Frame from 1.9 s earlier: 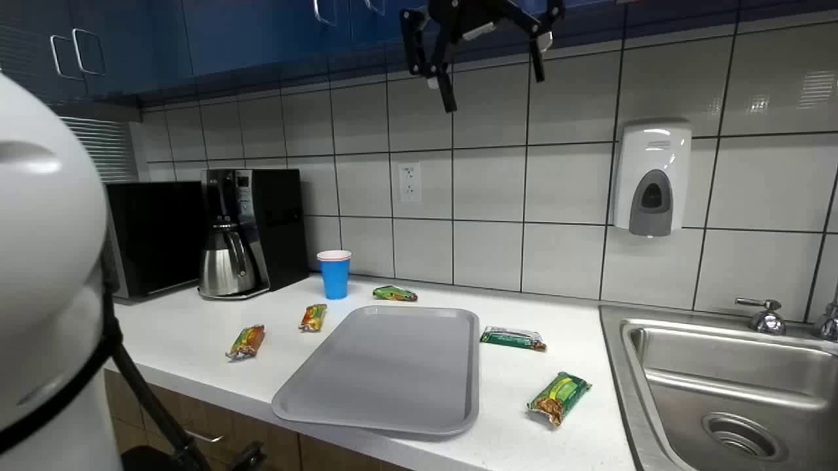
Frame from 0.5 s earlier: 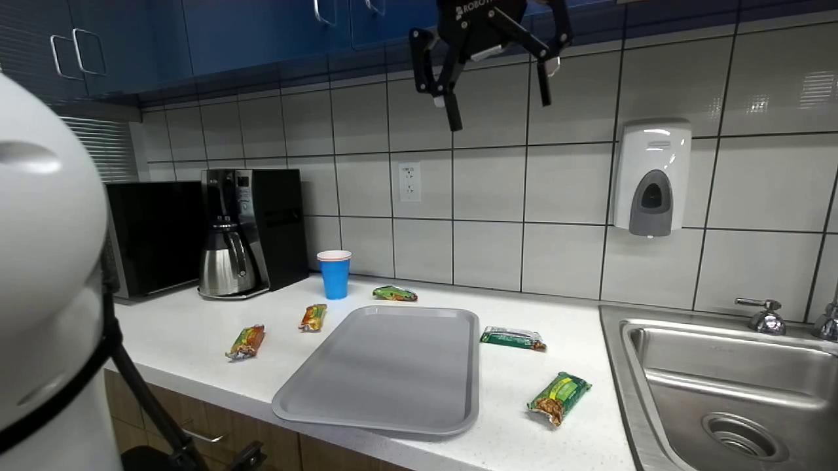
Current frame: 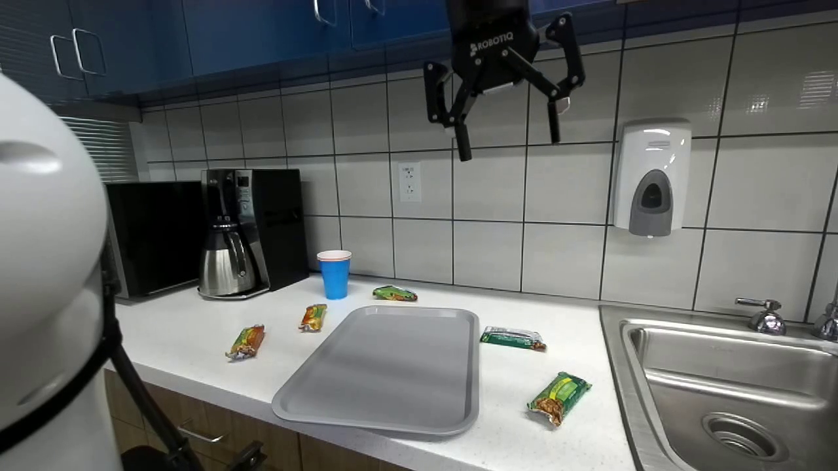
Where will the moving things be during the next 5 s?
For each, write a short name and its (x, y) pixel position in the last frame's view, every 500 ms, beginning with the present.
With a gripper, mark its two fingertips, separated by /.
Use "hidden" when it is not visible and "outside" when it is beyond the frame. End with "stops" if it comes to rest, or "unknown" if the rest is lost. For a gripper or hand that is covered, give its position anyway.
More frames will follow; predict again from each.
gripper: (557, 143)/(473, 161) (577, 180)/(493, 192) (589, 224)/(509, 230) (587, 272)/(513, 270) (591, 316)/(522, 308) (598, 350)/(532, 340) (596, 363)/(533, 352) (597, 363)/(534, 352) (589, 378)/(528, 363) (588, 398)/(529, 377) (586, 407)/(528, 385)

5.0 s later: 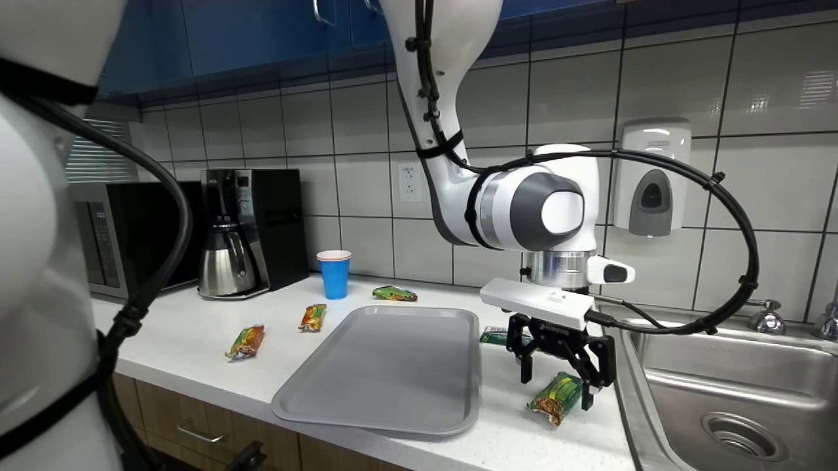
green and yellow granola bar: (559, 398) (559, 398) (555, 398) (554, 393) (552, 389) (549, 384) (517, 380) (487, 376) (463, 374) (449, 381) (441, 392)
gripper: (586, 407)/(528, 385) (590, 407)/(531, 385) (572, 410)/(544, 399) (578, 409)/(553, 399) (591, 403)/(563, 395) (567, 393)/(538, 389) (532, 390)/(504, 386) (502, 384)/(476, 382) (478, 379)/(453, 378) (455, 384)/(431, 383) (457, 386)/(420, 385)

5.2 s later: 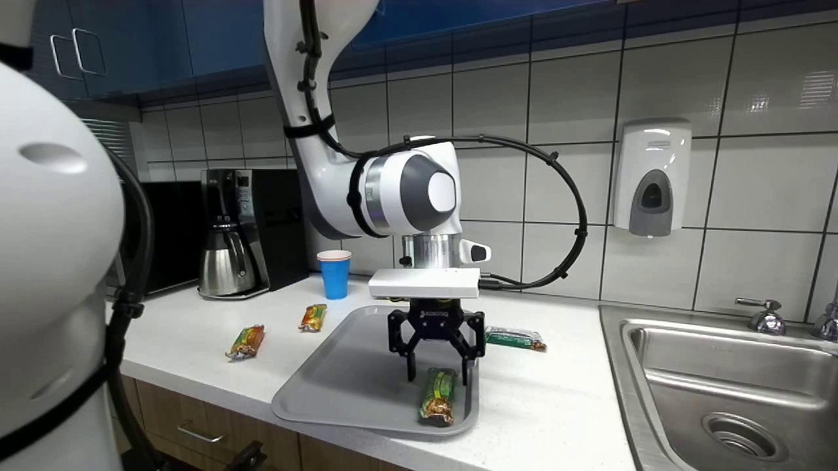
gripper: (463, 383)/(415, 381) (474, 365)/(419, 362) (484, 350)/(431, 347) (484, 351)/(431, 348) (484, 351)/(431, 348) (484, 349)/(431, 346) (510, 327)/(458, 327) (524, 323)/(475, 323) (531, 322)/(483, 321) (525, 324)/(481, 318) (515, 328)/(477, 317)

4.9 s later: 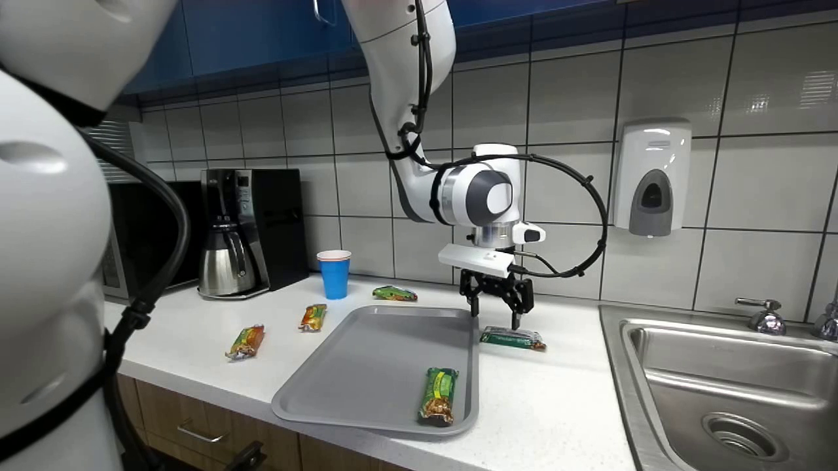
gripper: (515, 328)/(476, 318) (524, 332)/(490, 318) (521, 335)/(491, 318) (519, 335)/(489, 317) (520, 337)/(492, 319) (519, 337)/(498, 318) (508, 343)/(498, 322) (506, 344)/(503, 325) (508, 346)/(506, 328) (508, 343)/(507, 335) (510, 339)/(509, 330)

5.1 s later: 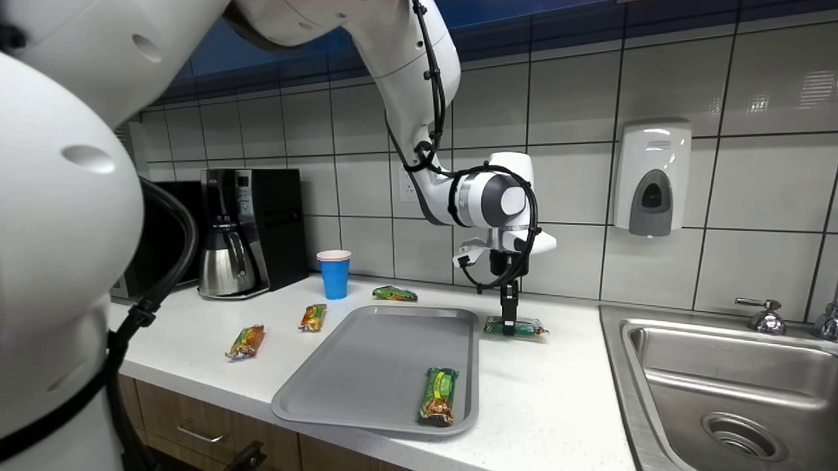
dark green snack bar: (515, 327) (500, 325) (485, 322) (470, 322) (454, 332) (439, 341) (432, 346) stops
gripper: (510, 336)/(509, 327) (509, 321)/(507, 312) (492, 324)/(488, 315) (463, 330)/(459, 322) (437, 340)/(433, 332) (427, 351)/(423, 342) (429, 355)/(423, 342) (434, 350)/(425, 330) (438, 334)/(428, 315) (432, 315)/(422, 297) (421, 300)/(413, 283)

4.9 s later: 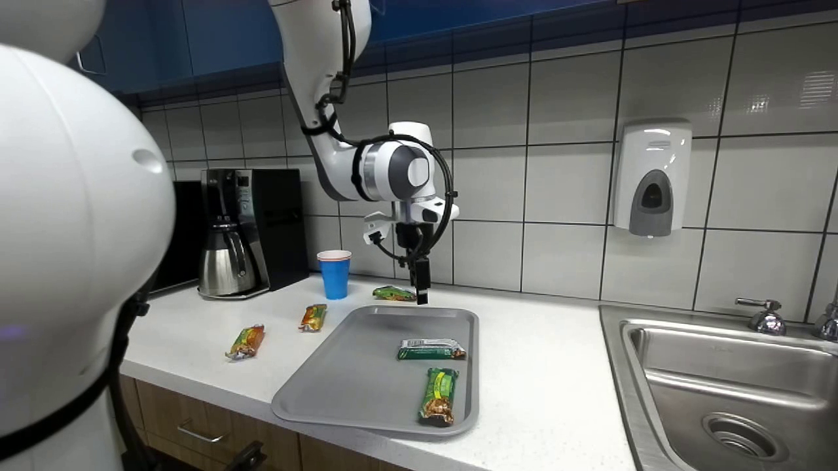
gripper: (424, 303)/(415, 286) (415, 296)/(408, 280) (410, 296)/(404, 280) (402, 293)/(398, 278) (400, 291)/(398, 277) (399, 294)/(398, 282) (396, 299)/(396, 287) stops

